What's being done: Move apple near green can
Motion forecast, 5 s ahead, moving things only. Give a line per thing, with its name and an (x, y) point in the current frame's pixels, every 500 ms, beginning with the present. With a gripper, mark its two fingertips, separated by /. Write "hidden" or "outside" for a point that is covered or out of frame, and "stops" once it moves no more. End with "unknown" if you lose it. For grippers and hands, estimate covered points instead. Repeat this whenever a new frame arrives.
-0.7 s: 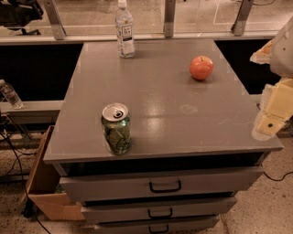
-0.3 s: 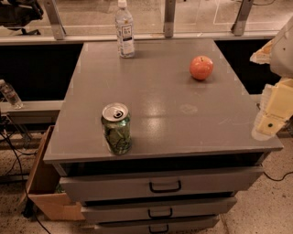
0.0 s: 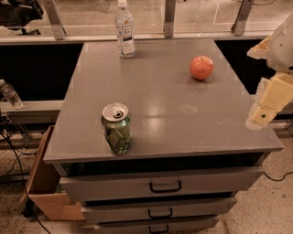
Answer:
robot gripper: (252, 126)/(249, 54) (236, 109)/(240, 46) (224, 97)/(235, 42) (214, 89)/(231, 40) (207, 83)/(228, 43) (201, 81)/(224, 46) (194, 81)/(216, 49) (193, 77)/(215, 49) (192, 74)/(206, 54) (192, 70)/(199, 57) (193, 69)/(199, 55)

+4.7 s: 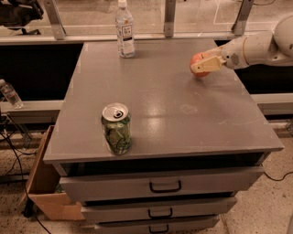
red apple: (201, 64) (201, 64) (200, 64) (196, 71) (181, 93) (164, 109) (149, 116) (146, 122) (144, 126) (144, 129) (144, 131)
robot gripper: (193, 69)/(200, 55) (193, 69)/(199, 54) (193, 69)/(198, 54) (190, 77)/(194, 59) (176, 100)/(178, 79) (160, 118)/(160, 93) (145, 126)/(145, 100) (143, 133)/(141, 106) (142, 137)/(139, 109) (142, 140)/(137, 112) (151, 148)/(141, 104)

